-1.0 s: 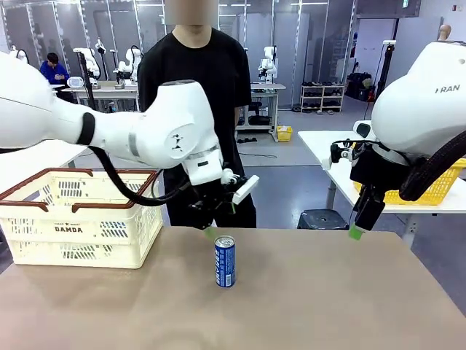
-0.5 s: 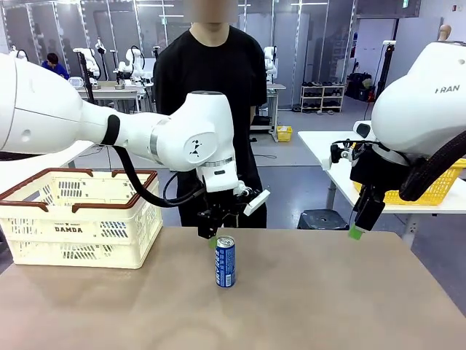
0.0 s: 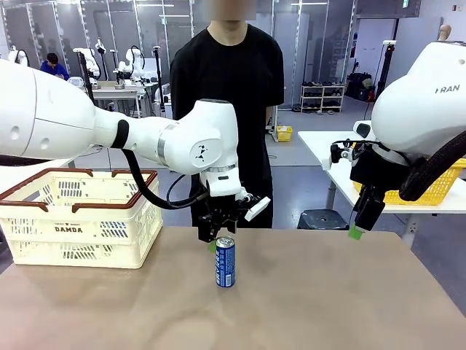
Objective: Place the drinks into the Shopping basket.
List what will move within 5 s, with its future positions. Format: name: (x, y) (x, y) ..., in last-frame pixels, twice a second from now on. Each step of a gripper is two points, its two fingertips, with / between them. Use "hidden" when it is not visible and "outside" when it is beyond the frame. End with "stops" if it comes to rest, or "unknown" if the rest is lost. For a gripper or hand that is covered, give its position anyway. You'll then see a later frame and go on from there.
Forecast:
blue drink can: (225, 262) (225, 262) (225, 262) (225, 262) (225, 260) (214, 250) (189, 229) (164, 208) (158, 206) (159, 207) (125, 179)
robot's left gripper: (214, 248)/(234, 230) (213, 257)/(232, 240) (214, 266)/(232, 249) (219, 265)/(231, 253) (225, 260)/(227, 258) (216, 251)/(228, 241) (187, 216)/(201, 205) (156, 205)/(171, 195) (149, 209)/(165, 198) (150, 209)/(166, 199) (118, 183)/(132, 172)

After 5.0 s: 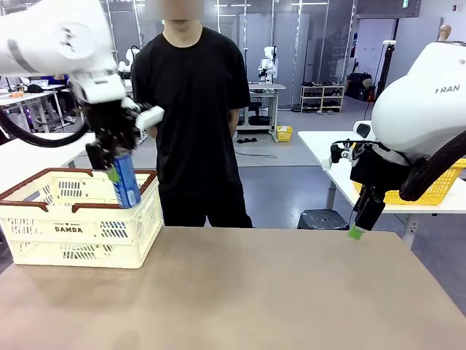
blue drink can: (125, 179) (85, 155) (63, 158) (53, 162) (44, 165) (47, 178) (58, 196) (61, 209) (64, 215) stops
robot's left gripper: (118, 183)/(132, 172) (75, 153)/(84, 143) (51, 161)/(56, 151) (34, 167)/(38, 158) (35, 169)/(39, 160) (44, 183)/(49, 174) (53, 198)/(58, 188) (56, 210)/(60, 201) (59, 219)/(63, 209) (60, 221)/(65, 212) (56, 223)/(64, 207)

